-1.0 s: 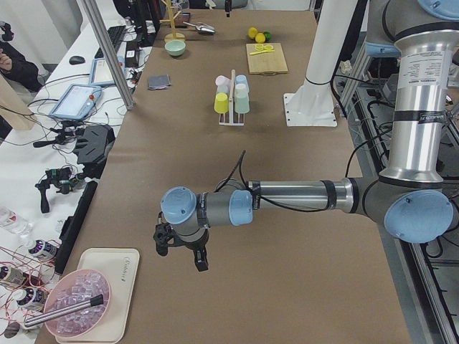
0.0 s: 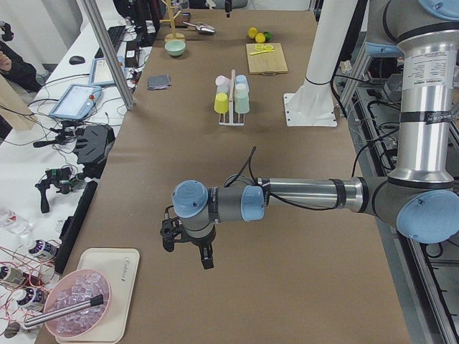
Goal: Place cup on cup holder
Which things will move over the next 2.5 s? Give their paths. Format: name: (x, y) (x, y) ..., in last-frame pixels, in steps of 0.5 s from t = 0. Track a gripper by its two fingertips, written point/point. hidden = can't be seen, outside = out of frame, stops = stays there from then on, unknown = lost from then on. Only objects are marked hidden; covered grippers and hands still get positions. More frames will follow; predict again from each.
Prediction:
robot's left gripper: (209, 263)/(206, 236) (214, 263)/(210, 237) (216, 265)/(212, 238) (222, 267)/(217, 241) (221, 266)/(217, 239) (220, 263)/(216, 236)

